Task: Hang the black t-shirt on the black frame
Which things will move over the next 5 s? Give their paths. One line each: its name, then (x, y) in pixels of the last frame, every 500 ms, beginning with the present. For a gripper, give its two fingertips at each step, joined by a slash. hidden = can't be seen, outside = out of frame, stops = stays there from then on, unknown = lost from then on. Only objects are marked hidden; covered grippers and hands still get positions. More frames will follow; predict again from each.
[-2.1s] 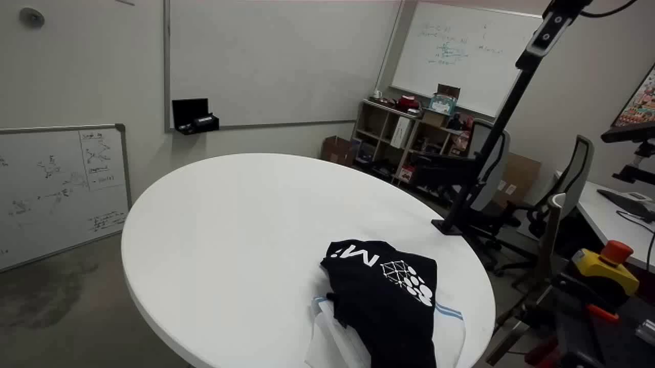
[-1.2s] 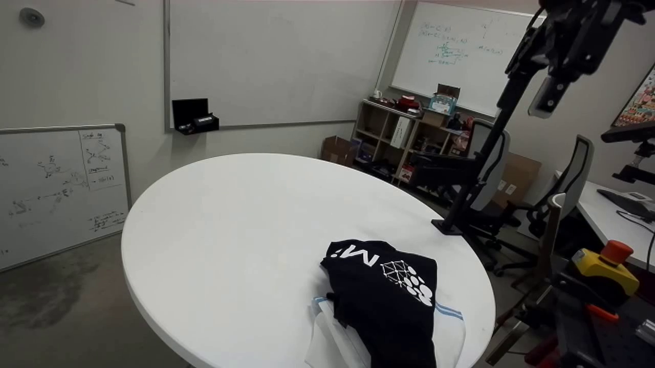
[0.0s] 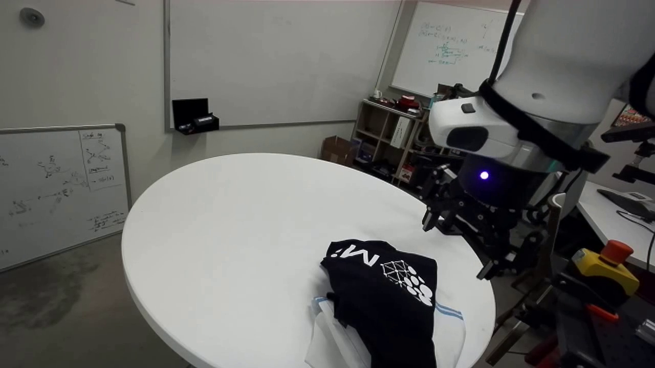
black t-shirt: (385, 301) (385, 301) (385, 301) (385, 301) (385, 300) (385, 300) (392, 290) (406, 274) (411, 230) (443, 190) (510, 169)
gripper: (427, 230)/(477, 274) (407, 248)/(445, 299) (392, 266)/(409, 321) (391, 286)/(397, 339) (401, 311)/(401, 336) (403, 321)/(403, 324) (414, 295)/(414, 297) (456, 253)/(456, 254) (439, 152)/(438, 152) (476, 69)/(475, 68) (570, 30)/(570, 29)

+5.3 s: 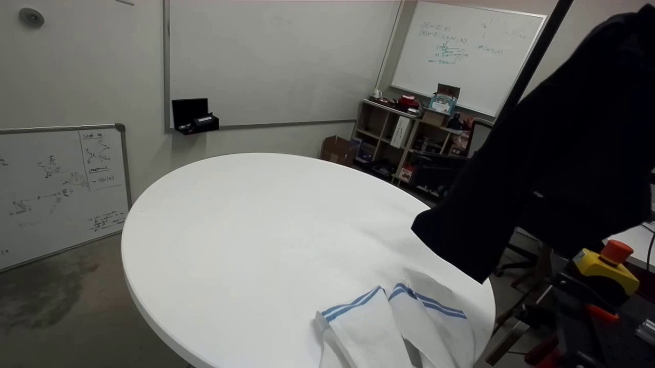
black t-shirt: (555, 155) (578, 170) (559, 175) (531, 167) (502, 159) (483, 151) (470, 158) (467, 162) (455, 170) (454, 185) (455, 186)
gripper: (645, 33)/(645, 32) outside (621, 83)/(621, 82) (578, 83)/(577, 83) (539, 73)/(538, 73) (506, 72)/(505, 72) (480, 85)/(479, 85) (466, 88)/(465, 88) (460, 93)/(453, 94) (463, 94)/(441, 96) (460, 87)/(437, 86)

